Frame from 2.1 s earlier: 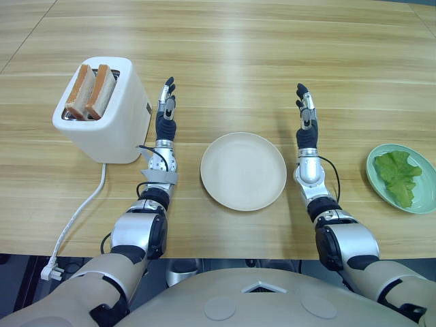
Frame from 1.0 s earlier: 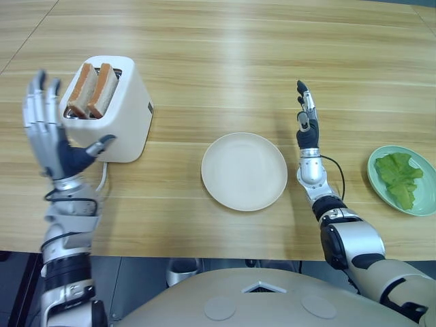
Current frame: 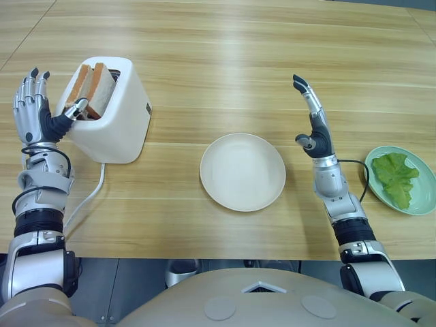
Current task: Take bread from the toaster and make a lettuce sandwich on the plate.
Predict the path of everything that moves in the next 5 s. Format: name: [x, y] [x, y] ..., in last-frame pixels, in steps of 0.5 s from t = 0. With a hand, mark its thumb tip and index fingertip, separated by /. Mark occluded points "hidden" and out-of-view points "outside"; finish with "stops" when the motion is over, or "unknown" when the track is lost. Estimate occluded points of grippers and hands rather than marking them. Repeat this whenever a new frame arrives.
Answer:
white bread slice: [82, 95] [80, 93] [65, 71] [51, 48] [159, 109] [237, 169] [237, 180] stops
white bread slice: [101, 93] [104, 96] [107, 95] [109, 94] [110, 93] [108, 97] [108, 99] [110, 98] [111, 97] [112, 93] [112, 93]
green lettuce leaf: [397, 177] [397, 177] [398, 180] [399, 182] [401, 183] [400, 181] [402, 178] [400, 173] [378, 145] [283, 140] [244, 160]
left robot hand: [87, 100]/[48, 72] [74, 103]/[62, 97] [49, 83]/[40, 74] [24, 63]/[18, 51] [137, 104]/[131, 93] [223, 152]/[217, 143] [226, 167]/[218, 148] [219, 170]/[208, 132] [195, 152]/[173, 105] [157, 135]/[113, 80] [130, 117]/[76, 72]
right robot hand: [296, 139]/[294, 75] [305, 142]/[303, 80] [312, 137]/[317, 82] [320, 131]/[330, 85] [363, 136]/[391, 99] [396, 166]/[431, 142] [395, 184]/[424, 170] [386, 178]/[405, 166] [375, 154]/[385, 137] [289, 144]/[292, 129] [250, 168]/[249, 155]

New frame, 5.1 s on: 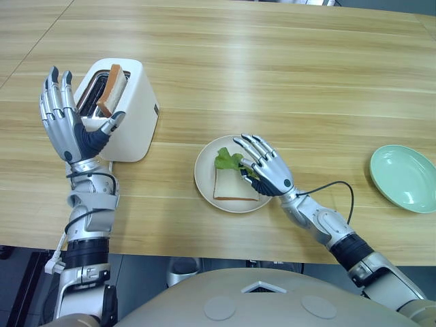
white bread slice: [235, 181] [235, 181] [235, 181] [235, 181] [235, 181] [235, 181] [235, 181] [232, 181] [229, 182] [229, 185] [229, 174]
white bread slice: [112, 93] [112, 93] [111, 92] [123, 79] [149, 53] [231, 128] [243, 178] [235, 172] [230, 174] [230, 179] [230, 167]
green lettuce leaf: [236, 163] [237, 176] [237, 181] [237, 181] [237, 181] [237, 181] [237, 181] [233, 178] [227, 177] [226, 178] [227, 167]
round beige plate: [236, 174] [236, 174] [236, 174] [236, 174] [236, 174] [236, 174] [236, 174] [233, 174] [229, 175] [230, 178] [230, 167]
left robot hand: [125, 113]/[69, 71] [126, 110]/[85, 81] [119, 105]/[92, 85] [118, 88]/[102, 75] [133, 59]/[118, 44] [216, 125]/[208, 110] [234, 164]/[229, 153] [226, 158]/[221, 149] [217, 162]/[214, 140] [209, 184]/[208, 148] [206, 215]/[210, 199]
right robot hand: [243, 172]/[240, 161] [238, 195]/[236, 161] [237, 211]/[236, 160] [249, 202]/[255, 150] [271, 177]/[292, 125] [272, 189]/[286, 131] [255, 219]/[253, 161] [241, 230]/[230, 180] [234, 221]/[224, 173] [245, 213]/[237, 170] [270, 204]/[266, 187]

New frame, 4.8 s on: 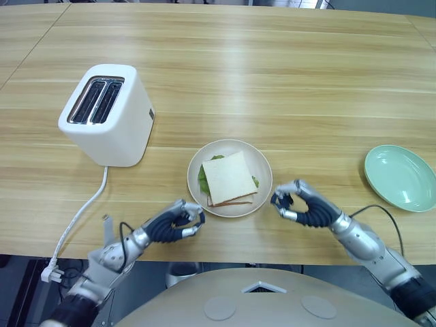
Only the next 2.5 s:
white bread slice: [229, 185] [230, 156] [229, 134] [227, 113] stops
white bread slice: [230, 178] [230, 152] [229, 130] [227, 108] stops
green lettuce leaf: [226, 178] [227, 151] [226, 129] [224, 108] stops
round beige plate: [230, 178] [230, 150] [228, 128] [226, 108] stops
left robot hand: [198, 228]/[202, 212] [219, 196]/[222, 180] [225, 160]/[222, 137] [228, 123]/[219, 93] [170, 113]/[168, 75] [176, 119]/[173, 83]
right robot hand: [281, 211]/[276, 192] [253, 194]/[250, 178] [239, 170]/[242, 152] [229, 143]/[238, 123] [290, 117]/[303, 77] [277, 128]/[284, 93]

